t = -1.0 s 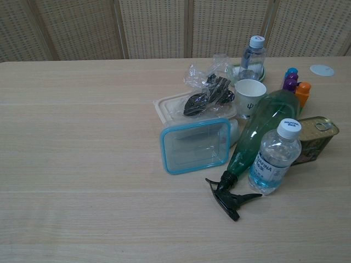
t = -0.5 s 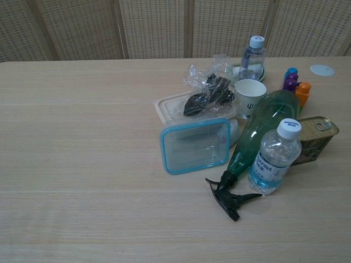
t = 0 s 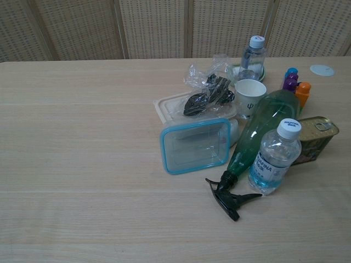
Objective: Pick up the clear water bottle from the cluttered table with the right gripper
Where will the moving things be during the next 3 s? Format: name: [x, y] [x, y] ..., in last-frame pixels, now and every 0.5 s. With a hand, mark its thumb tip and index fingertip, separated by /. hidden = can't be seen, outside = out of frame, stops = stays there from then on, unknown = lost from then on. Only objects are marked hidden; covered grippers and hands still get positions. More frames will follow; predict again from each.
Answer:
clear water bottle with blue label: [275, 157] [275, 157] [275, 157] [276, 157] [280, 152] [287, 141] [295, 104]
rectangular meat tin: [310, 140] [310, 140] [310, 140] [310, 141] [301, 147] [305, 152] [305, 152]
right robot hand: outside [336, 148]/[322, 70] [285, 154]/[270, 82] [265, 157]/[262, 88] [264, 152]/[265, 113] [271, 141]/[277, 115] [276, 104]/[286, 79]

